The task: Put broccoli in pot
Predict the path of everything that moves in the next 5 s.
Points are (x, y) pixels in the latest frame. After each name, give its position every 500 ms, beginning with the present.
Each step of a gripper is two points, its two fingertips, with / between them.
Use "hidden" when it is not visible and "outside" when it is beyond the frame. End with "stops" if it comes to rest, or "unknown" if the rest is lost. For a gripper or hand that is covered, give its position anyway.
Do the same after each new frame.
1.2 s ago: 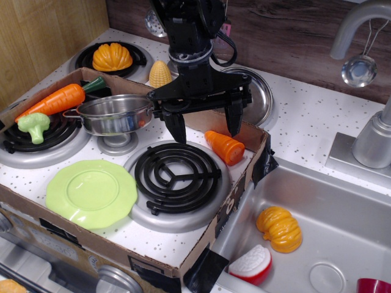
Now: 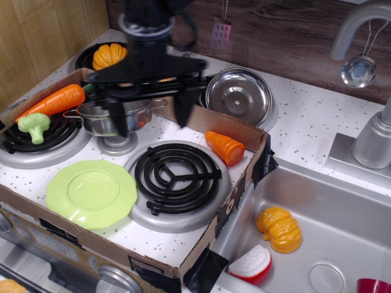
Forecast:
green toy broccoli: (34, 126) (34, 126) (34, 126) (34, 126) (34, 126) (35, 126) (36, 116) (39, 95) (59, 64) (91, 68) (111, 72)
black robot gripper: (123, 136)/(182, 127) (87, 134)/(144, 124) (51, 131)/(106, 121) (27, 139)/(80, 128) (16, 147)/(68, 136) (12, 143)/(61, 132) (17, 135)/(59, 125) (23, 118)/(62, 109) (42, 85)/(82, 77) (76, 88)/(111, 81) (98, 76)/(137, 68)

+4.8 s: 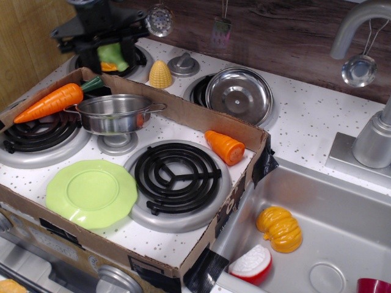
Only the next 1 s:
green toy broccoli: (112, 56) (109, 96) (105, 107)
black robot gripper: (95, 74)/(131, 68) (102, 78)/(147, 69) (98, 82)/(145, 74)

